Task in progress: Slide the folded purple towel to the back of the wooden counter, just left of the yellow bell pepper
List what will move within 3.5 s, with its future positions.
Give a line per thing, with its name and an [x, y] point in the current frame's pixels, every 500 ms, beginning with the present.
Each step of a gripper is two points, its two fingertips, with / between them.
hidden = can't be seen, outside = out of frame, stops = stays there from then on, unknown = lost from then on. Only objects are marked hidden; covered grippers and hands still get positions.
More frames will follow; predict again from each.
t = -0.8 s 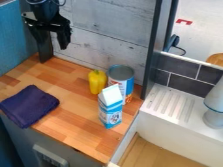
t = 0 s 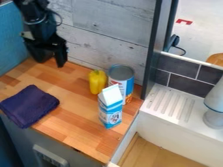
folded purple towel: [29, 106] [29, 106] [29, 106] [29, 106] [29, 105] [36, 99] [51, 87] [64, 79]
black robot gripper: [40, 63]/[60, 67] [32, 78]/[51, 83] [23, 93]/[43, 98] [15, 99]/[35, 106] [13, 105]/[31, 112] [22, 98]/[41, 104] [43, 83]/[60, 88] [60, 71]/[76, 75]

